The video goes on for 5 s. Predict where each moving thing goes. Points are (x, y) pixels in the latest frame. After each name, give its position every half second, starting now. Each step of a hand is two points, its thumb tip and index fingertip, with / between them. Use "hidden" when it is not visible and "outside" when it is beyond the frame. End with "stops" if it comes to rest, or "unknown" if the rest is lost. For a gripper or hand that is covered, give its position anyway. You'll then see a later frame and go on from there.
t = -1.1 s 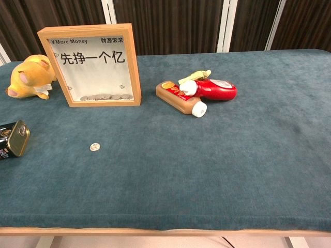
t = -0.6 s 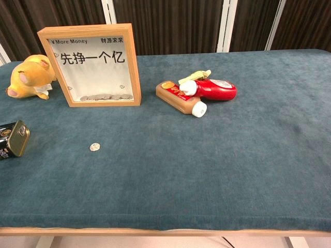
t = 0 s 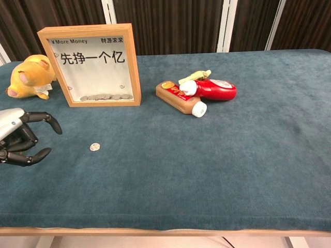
silver coin: (95, 147) (95, 147) (95, 147) (95, 147) (94, 145) (93, 146) (92, 147) (90, 140) (84, 117) hidden (72, 2)
left robot hand: (50, 149)/(61, 133) (80, 151)/(89, 135) (90, 153)/(97, 140) (92, 154)/(97, 143) (91, 152)/(96, 144) (91, 150)/(94, 144) (91, 147)/(92, 144) (89, 140)/(89, 137) (83, 117)/(83, 114) outside (71, 2)/(70, 0)

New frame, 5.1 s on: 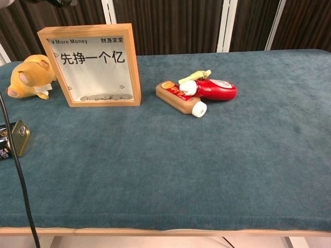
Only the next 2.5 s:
silver coin: (72, 2) (82, 15) (83, 22) (92, 52) (105, 94) (105, 96)
left robot hand: (71, 2)/(70, 0) (81, 16)/(82, 12) (83, 21)/(82, 18) (83, 22)/(85, 16) (70, 19)/(73, 10) (53, 18)/(50, 11)

